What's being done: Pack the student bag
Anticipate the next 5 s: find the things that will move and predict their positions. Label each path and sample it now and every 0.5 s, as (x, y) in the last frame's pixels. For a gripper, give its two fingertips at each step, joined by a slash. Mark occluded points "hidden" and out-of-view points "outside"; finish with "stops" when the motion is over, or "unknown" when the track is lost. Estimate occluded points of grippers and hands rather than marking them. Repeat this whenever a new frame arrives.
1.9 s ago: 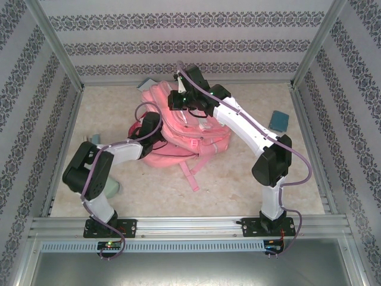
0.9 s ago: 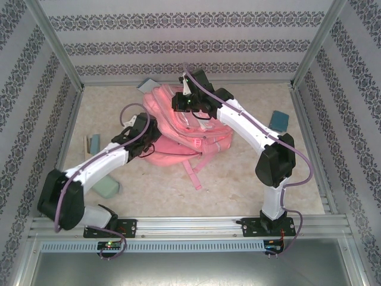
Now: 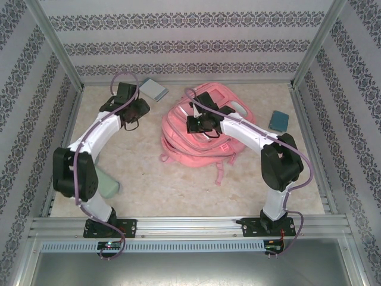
pink backpack: (207, 126) (207, 126) (207, 126) (207, 126) (210, 125) (215, 124) stops
white notepad with grey binding: (153, 89) (153, 89) (153, 89) (149, 103) (142, 124) (135, 146) (133, 155) (133, 155) (133, 154) stops
robot's left gripper: (137, 114)/(144, 108) (154, 92)/(155, 92) (157, 89)/(157, 88) (147, 103)/(148, 102) (138, 138)/(138, 138) (125, 162)/(126, 161) (114, 175)/(121, 168) (118, 172)/(124, 166) (120, 167)/(124, 163) stops
robot's right gripper: (190, 127)/(190, 127) (189, 129)/(189, 129) (188, 130)/(188, 130) (189, 130)/(189, 130) (198, 132)/(198, 132) (195, 132)/(202, 131) (157, 132)/(164, 130) (143, 137)/(148, 135) (141, 144)/(147, 142) (141, 146)/(145, 146) (139, 145)/(143, 146)

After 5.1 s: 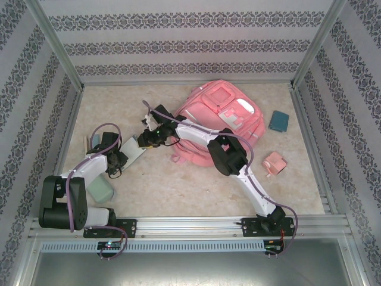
pink backpack: (217, 124) (217, 124) (217, 124) (217, 124) (217, 124) (217, 124) (217, 124) (217, 124) (210, 124) (206, 125) (204, 125)
white notepad with grey binding: (131, 152) (130, 149) (147, 117) (156, 117) (155, 108) (153, 108) (152, 113) (150, 118) (155, 122) (163, 125) (172, 128)
robot's left gripper: (118, 166)/(121, 163) (119, 165)/(125, 160) (130, 143)/(138, 130) (139, 124)/(144, 111) (145, 118)/(147, 109) (145, 112)/(146, 110) (140, 119)/(141, 117) (140, 122)/(141, 120) (140, 127)/(141, 125) (164, 127)/(165, 126) (187, 113)/(188, 112)
robot's right gripper: (138, 147)/(142, 147) (138, 148)/(139, 148) (157, 119)/(158, 120) (166, 118)/(167, 119) (165, 109)/(166, 110) (167, 111)/(170, 114) (189, 125)/(197, 124) (196, 135)/(196, 135) (198, 115)/(198, 115) (198, 100)/(198, 100) (194, 98)/(194, 98)

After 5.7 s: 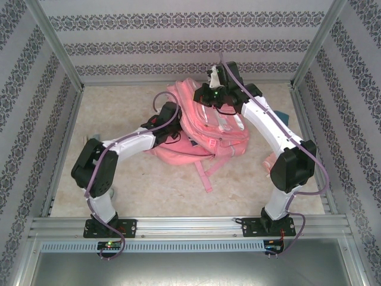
mint green case: (98, 184) (98, 184) (98, 184) (98, 184) (98, 184) (100, 184) (104, 178) (135, 150) (161, 134) (174, 125) (176, 126)
robot's left gripper: (181, 128)/(194, 115) (156, 135)/(171, 122) (129, 142)/(147, 128) (93, 169)/(109, 152) (87, 190)/(100, 172) (93, 192)/(104, 176) (97, 183)/(106, 169) (129, 151)/(141, 139) (162, 130)/(175, 120) (168, 127)/(183, 118) (163, 129)/(180, 119)
robot's right gripper: (195, 98)/(195, 98) (192, 107)/(192, 107) (190, 116)/(190, 116) (187, 115)/(187, 115) (186, 116)/(186, 116) (186, 116)/(186, 116) (186, 112)/(186, 112) (192, 102)/(192, 102) stops

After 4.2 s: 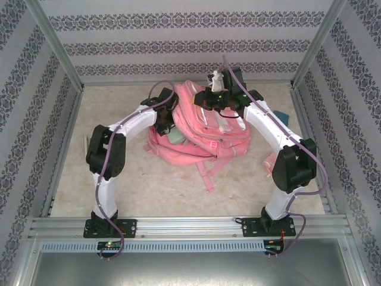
blue and beige stapler: (92, 150) (92, 150) (92, 150) (92, 150) (93, 149) (97, 148) (104, 144) (107, 141) (110, 139) stops
robot's left gripper: (166, 131)/(179, 122) (167, 128)/(183, 118) (156, 128)/(175, 118) (111, 139)/(128, 126) (83, 153)/(98, 138) (92, 154)/(105, 139) (106, 152)/(119, 141) (120, 147)/(134, 139) (102, 144)/(110, 135) (99, 145)/(104, 137) (101, 144)/(103, 139)
robot's right gripper: (193, 102)/(193, 102) (195, 101)/(195, 101) (195, 102)/(195, 102) (191, 105)/(191, 105) (187, 107)/(187, 107) (185, 109)/(185, 109) (185, 109)/(185, 109) (185, 110)/(185, 110) stops

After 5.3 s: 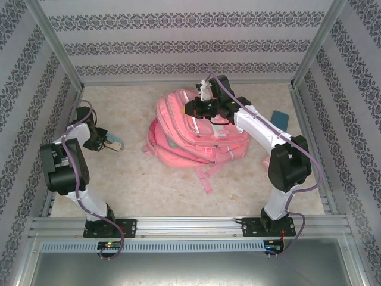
blue and beige stapler: (111, 141) (139, 132) (154, 133) (159, 138) (161, 135) stops
robot's left gripper: (101, 144)/(103, 142) (125, 135)/(127, 133) (154, 130)/(156, 129) (149, 138)/(151, 137) (154, 134)/(156, 133) (149, 135)/(159, 130) (141, 133)/(153, 128) (158, 132)/(168, 128) stops
robot's right gripper: (183, 112)/(183, 112) (186, 109)/(186, 109) (187, 108)/(187, 108) (187, 108)/(187, 108) (186, 108)/(186, 108) (185, 109)/(185, 109) (185, 109)/(186, 109) (186, 109)/(190, 110) (245, 108)/(251, 113) (265, 135)/(279, 146) (270, 150)/(288, 163)

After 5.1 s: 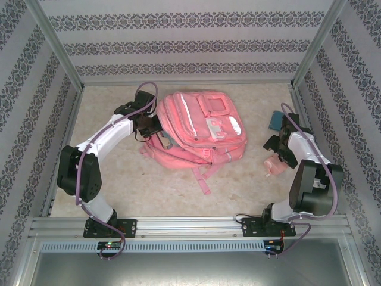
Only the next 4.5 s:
pink backpack: (197, 130) (194, 132) (192, 135) (189, 138) (193, 135) stops
mint green case: (173, 130) hidden hidden hidden hidden hidden hidden hidden (212, 144) (212, 144)
blue and beige stapler: (163, 134) hidden hidden hidden hidden hidden hidden hidden (221, 154) (221, 154)
pink crank pencil sharpener: (276, 164) (276, 164) (275, 164) (275, 164) (275, 164) (275, 164) (276, 164) (276, 163) (277, 161) (269, 159)
robot's left gripper: (155, 132)/(166, 127) (136, 118)/(150, 114) (165, 111)/(175, 110) (151, 135)/(160, 135) (175, 157)/(185, 157) (197, 138)/(207, 142) (210, 141)/(217, 148) (213, 142)/(214, 142) (204, 120)/(205, 121) (201, 114)/(202, 115)
robot's right gripper: (271, 150)/(288, 163) (259, 143)/(279, 155) (227, 149)/(239, 155) (220, 130)/(229, 133) (202, 105)/(212, 109) (239, 113)/(251, 119) (258, 134)/(270, 143) (268, 145)/(284, 160) (274, 147)/(289, 162) (273, 149)/(289, 165)

